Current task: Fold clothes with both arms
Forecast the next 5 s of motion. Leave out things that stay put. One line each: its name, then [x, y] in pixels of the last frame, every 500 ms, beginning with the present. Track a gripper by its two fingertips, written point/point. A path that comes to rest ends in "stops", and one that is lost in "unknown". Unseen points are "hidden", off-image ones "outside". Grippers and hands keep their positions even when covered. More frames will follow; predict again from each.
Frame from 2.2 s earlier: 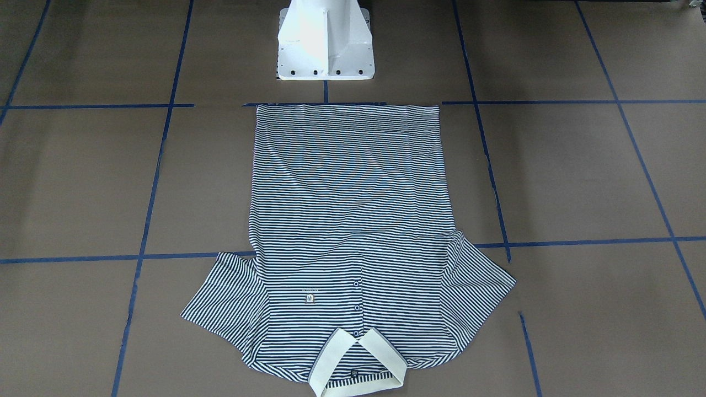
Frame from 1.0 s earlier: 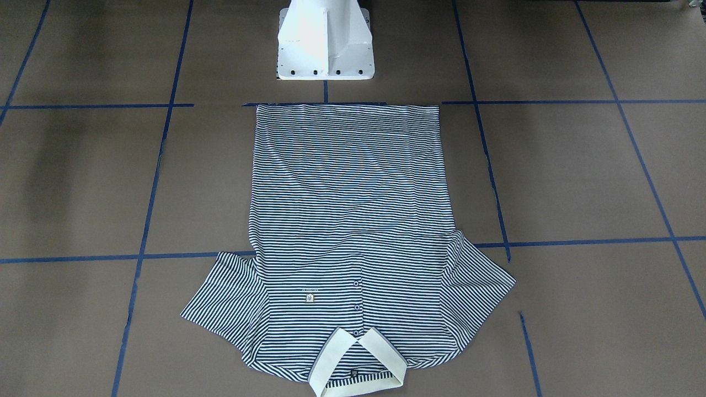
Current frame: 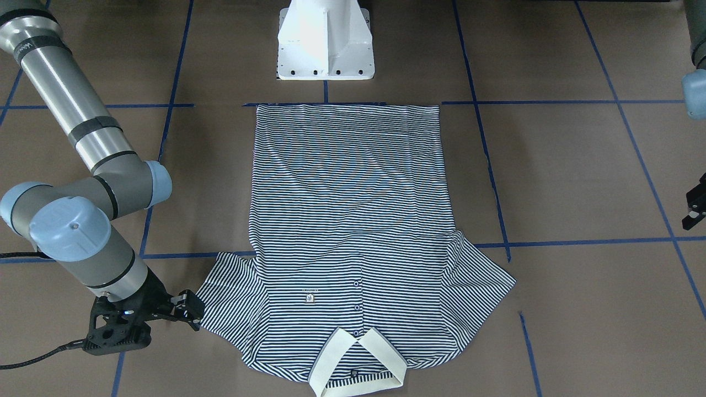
robot's right gripper: [200, 328]/[155, 335] [210, 313]/[167, 319] [211, 306]/[170, 312] [204, 308]/[180, 312] [200, 312]/[197, 313] [197, 314]/[194, 315] [196, 314]/[169, 321] [198, 313]/[171, 320] [193, 314]/[181, 316] [190, 316]/[190, 316] [221, 299]/[221, 299]

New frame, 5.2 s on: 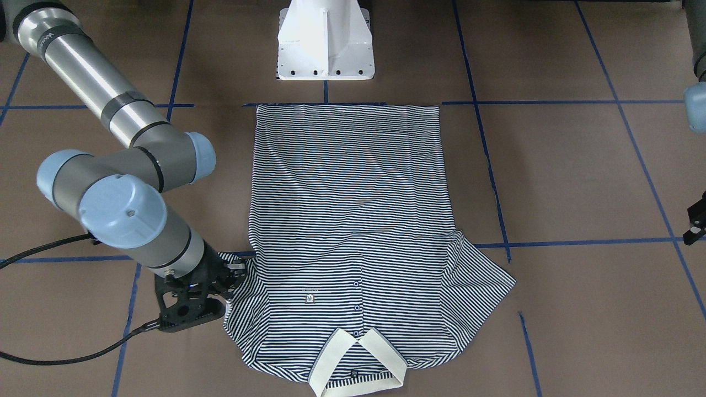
robot's left gripper: outside/[688, 243] outside/[688, 244] outside/[687, 246] [662, 276]/[610, 258] [556, 279]/[513, 273] [522, 271]/[482, 274] [529, 279]/[491, 283] [524, 278]/[486, 281] [522, 278]/[487, 282] [510, 283]/[492, 285] [495, 285]/[494, 285]
robot's right gripper: [242, 291]/[242, 291] [296, 306]/[296, 306] [310, 315]/[296, 319] [312, 301]/[269, 311] [236, 284]/[190, 294] [217, 258]/[167, 266] [218, 249]/[168, 258] stops

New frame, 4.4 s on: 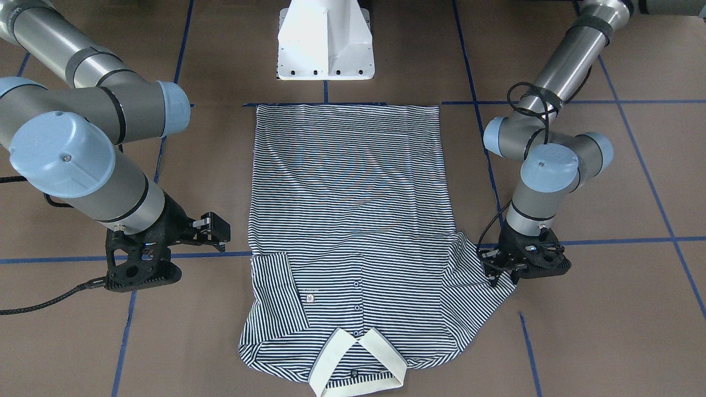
robot's left gripper: [512, 282]/[490, 284] [496, 285]/[495, 285] [464, 281]/[463, 281] [413, 296]/[413, 297] [404, 294]/[379, 300] [433, 262]/[394, 265] [471, 224]/[429, 222] [491, 209]/[448, 204] stops
robot's right gripper: [222, 248]/[172, 257] [220, 248]/[170, 257] [217, 248]/[168, 257] [217, 248]/[168, 256] [213, 245]/[164, 255] [219, 213]/[173, 220] [244, 149]/[206, 147] [267, 116]/[234, 111] [270, 107]/[237, 102] [272, 108]/[242, 104] [270, 113]/[244, 109]

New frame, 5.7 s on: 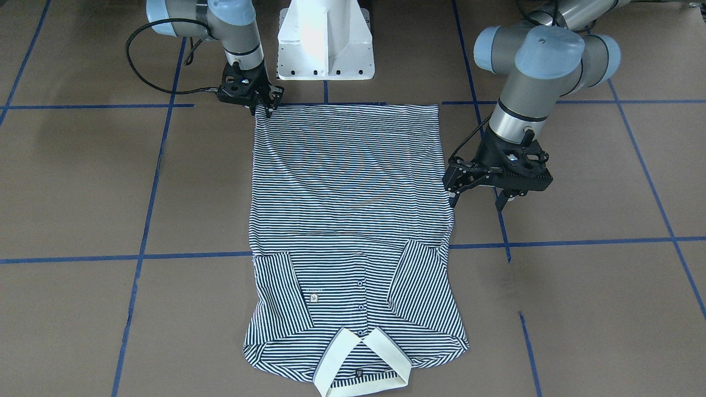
striped polo shirt: [352, 249] [350, 248] [350, 248] [350, 248] [350, 248] [350, 248] [350, 247] [346, 238] [337, 216] [328, 193] [326, 198]
robot's left gripper: [495, 209]/[452, 206] [495, 209]/[452, 205] [498, 174]/[461, 176] [455, 122]/[427, 131] [440, 102]/[415, 114] [434, 108]/[421, 114] [427, 110]/[426, 111] [424, 97]/[423, 98] [415, 70]/[414, 71] [407, 43]/[406, 43] [405, 57]/[404, 57]
robot's right gripper: [270, 116]/[256, 114] [264, 115]/[263, 115] [265, 111]/[264, 111] [267, 109]/[266, 109] [266, 110]/[265, 109] [266, 109]/[265, 109] [264, 110]/[264, 110] [252, 101]/[251, 101] [233, 62]/[233, 62] [236, 50]/[236, 50] [227, 102]/[226, 102]

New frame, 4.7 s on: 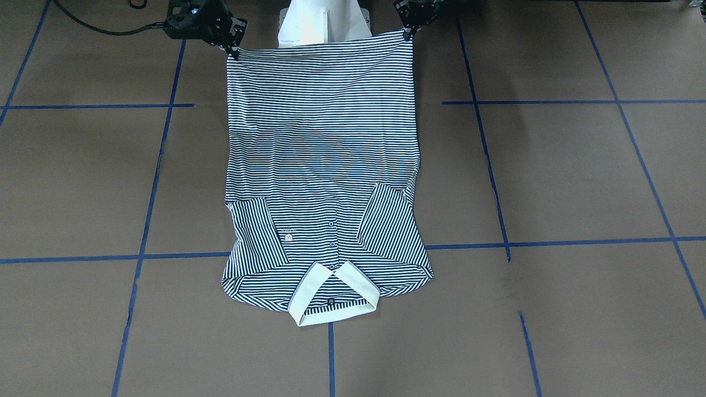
striped polo shirt: [324, 183] [327, 210] [327, 230] [328, 237] [328, 239] [329, 240] [329, 240] [329, 240] [329, 240] [329, 240] [319, 229]
robot's left gripper: [406, 42]/[405, 42] [408, 93]/[407, 93] [428, 176]/[427, 176] [443, 241]/[442, 241] [453, 263]/[452, 263] [446, 264]/[445, 264] [451, 256]/[429, 261] [455, 243]/[418, 249] [450, 237]/[413, 242] stops
robot's right gripper: [235, 67]/[234, 67] [226, 149]/[225, 149] [230, 228]/[228, 228] [234, 274]/[232, 274] [224, 285]/[223, 285] [227, 285]/[225, 285] [238, 279]/[212, 282] [233, 232]/[192, 237] [242, 203]/[203, 206] [250, 193]/[214, 197] [247, 191]/[223, 193]

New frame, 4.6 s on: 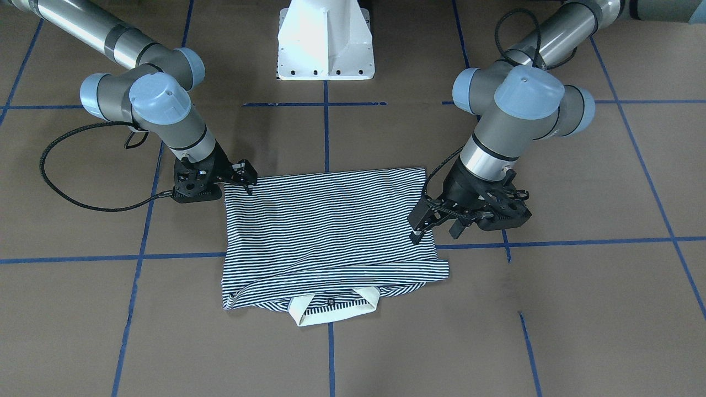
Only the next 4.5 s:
striped polo shirt: [329, 240] [316, 227] [304, 213] [290, 195] [272, 163] stops
robot's left gripper: [450, 237]/[413, 242] [450, 238]/[413, 242] [449, 237]/[413, 241] [448, 228]/[410, 231] [446, 215]/[407, 218] [415, 167]/[379, 173] [387, 129]/[357, 141] [383, 130]/[358, 143] [378, 137]/[364, 144] [372, 142]/[371, 142]
robot's right gripper: [250, 192]/[215, 196] [244, 191]/[227, 193] [232, 179]/[231, 179] [214, 118]/[213, 118] [214, 76]/[213, 76] [231, 85]/[206, 85] [232, 104]/[194, 104] stops

